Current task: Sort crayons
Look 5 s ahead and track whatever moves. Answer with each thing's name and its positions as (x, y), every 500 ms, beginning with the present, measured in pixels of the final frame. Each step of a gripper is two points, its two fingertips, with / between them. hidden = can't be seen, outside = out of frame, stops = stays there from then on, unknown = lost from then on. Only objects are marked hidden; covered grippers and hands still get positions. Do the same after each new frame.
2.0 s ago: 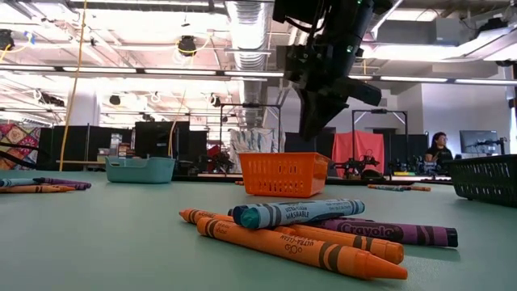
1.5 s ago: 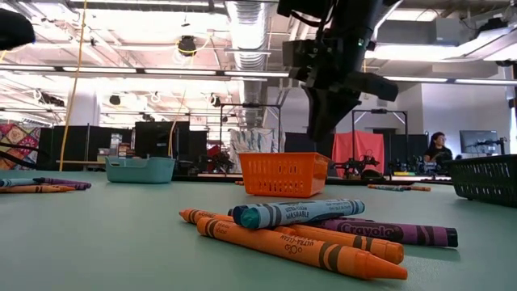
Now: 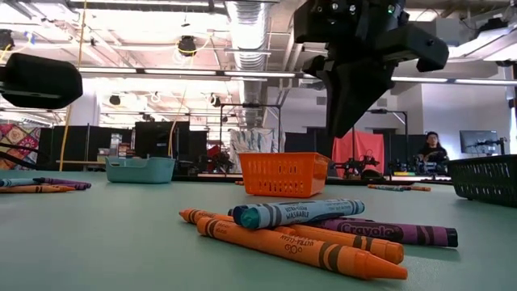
teal crayon: hidden hidden (78, 110) (162, 103) (158, 126) (150, 143) hidden hidden hidden hidden hidden
robot's left gripper: outside outside (88, 113)/(88, 113) (166, 104)/(166, 104) (158, 126)/(158, 126) (150, 138)/(150, 138) (146, 156)/(146, 156) (146, 155)/(145, 156) (146, 151)/(144, 157) (173, 111)/(173, 114) (186, 99)/(174, 99)
robot's right gripper: (337, 136)/(331, 135) (336, 136)/(330, 134) (346, 136)/(340, 135) (382, 133)/(374, 131) (402, 121)/(393, 118) (407, 118)/(398, 116) (408, 117)/(399, 115) (407, 116)/(398, 115) (407, 116)/(398, 115) (417, 114)/(407, 113) (439, 102)/(426, 102)

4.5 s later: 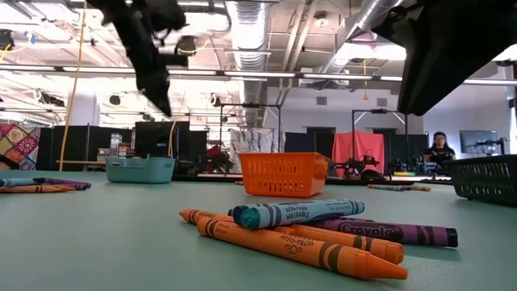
robot's left gripper: (173, 111)/(173, 114) (186, 99)/(174, 99) (176, 143)/(147, 149) (174, 170)/(139, 180) (175, 168)/(140, 179) (182, 161)/(147, 172) (180, 163)/(145, 173) (178, 164)/(143, 175) (179, 164)/(143, 175) (175, 164)/(137, 175) (174, 165)/(136, 175)
robot's right gripper: (417, 114)/(407, 113) (439, 102)/(426, 102) (454, 96)/(438, 97) (454, 96)/(438, 97) outside outside outside outside outside outside outside

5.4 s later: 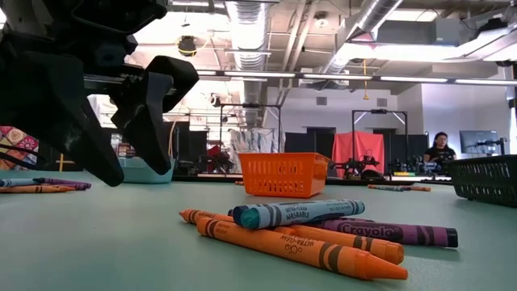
purple crayon: hidden hidden hidden hidden hidden hidden (473, 90) (483, 107) (489, 118) hidden hidden
robot's left gripper: (164, 170)/(123, 181) (166, 169)/(125, 180) (163, 166)/(121, 176) (160, 168)/(117, 178) (156, 168)/(110, 179) (161, 164)/(118, 175) (172, 160)/(136, 171) stops
robot's right gripper: outside outside outside outside outside outside (471, 92)/(471, 92) (461, 92)/(461, 92) (497, 132)/(497, 132) (513, 158)/outside outside

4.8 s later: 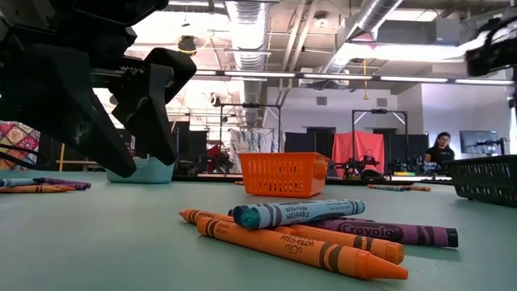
robot's left gripper: (172, 160)/(136, 172) (182, 162)/(152, 172) (200, 158)/(176, 164) (199, 159)/(175, 164) (196, 160)/(170, 166) (198, 158)/(170, 166) (197, 159)/(168, 168) (193, 163)/(164, 172) (153, 177)/(119, 188) (40, 133)/outside (12, 144)/outside
robot's right gripper: outside outside outside outside outside outside (481, 99)/(481, 99) (500, 152)/(500, 152) (499, 167)/(507, 166) (481, 158)/(490, 158) (445, 107)/(450, 112)

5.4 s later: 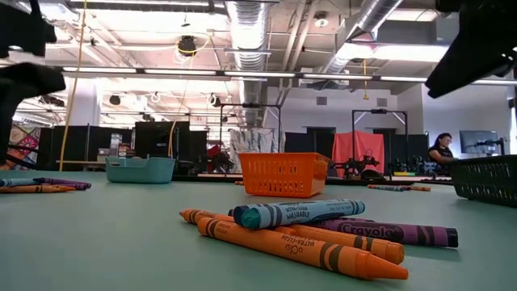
purple crayon: hidden hidden hidden hidden hidden hidden (26, 172) (176, 93) (246, 24) hidden hidden
robot's left gripper: outside outside outside outside outside outside (26, 175)/(26, 175) (205, 96)/(204, 96) outside outside outside
robot's right gripper: (428, 86)/(429, 94) (423, 84)/(424, 91) (423, 83)/(423, 90) (422, 82)/(422, 89) (420, 81)/(421, 88) (420, 81)/(421, 88) (420, 81)/(421, 88) (432, 76)/(430, 84) (393, 54)/(388, 62) outside outside

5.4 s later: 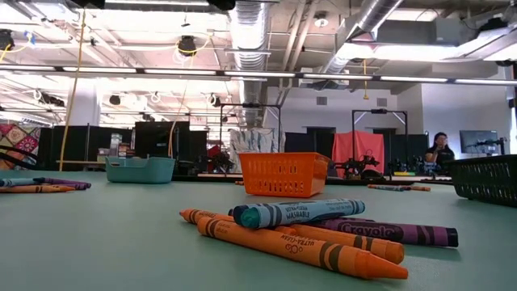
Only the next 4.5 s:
robot's left gripper: outside outside (252, 62)/(244, 60) (218, 100)/(200, 104) (153, 102)/(110, 104) (100, 111)/(37, 116) (78, 145)/(14, 156) (73, 147)/(8, 158) (83, 128)/(21, 137) (110, 131)/(61, 138)
robot's right gripper: outside outside (351, 13)/(351, 13) (447, 104)/(447, 104) (472, 129)/(473, 129) (460, 146)/(463, 146) (444, 146)/(454, 147) (446, 146)/(456, 147) (432, 125)/(440, 126) (420, 96)/(424, 100)

